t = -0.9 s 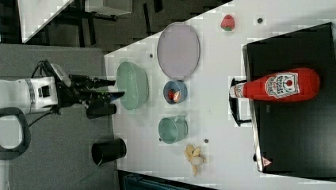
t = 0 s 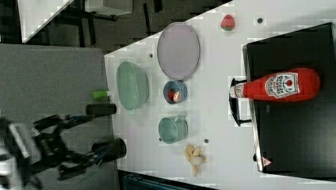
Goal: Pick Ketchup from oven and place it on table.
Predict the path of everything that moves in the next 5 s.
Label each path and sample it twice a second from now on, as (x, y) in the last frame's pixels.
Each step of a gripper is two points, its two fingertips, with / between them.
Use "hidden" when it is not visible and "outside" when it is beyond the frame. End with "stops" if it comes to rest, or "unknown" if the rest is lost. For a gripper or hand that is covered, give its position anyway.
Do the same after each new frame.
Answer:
red ketchup bottle: (279, 86) (279, 86) (279, 86) (280, 87) (284, 90) (246, 82) (200, 70) (155, 59) (148, 77) (155, 97) (175, 100)
black robot gripper: (95, 117)/(109, 147) (174, 100)/(187, 134) (234, 83)/(244, 120) (261, 69)/(268, 106) (269, 78)/(271, 100) (234, 72)/(237, 93) (190, 62)/(196, 85) (146, 52)/(156, 78) (142, 72)/(151, 91) (150, 95)/(158, 106) (170, 98)/(178, 110)

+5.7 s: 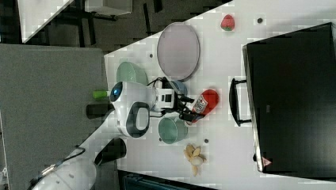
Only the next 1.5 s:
black robot gripper: (196, 101)/(205, 116) (149, 96)/(159, 114) (101, 91)/(114, 112) (75, 88)/(89, 111)

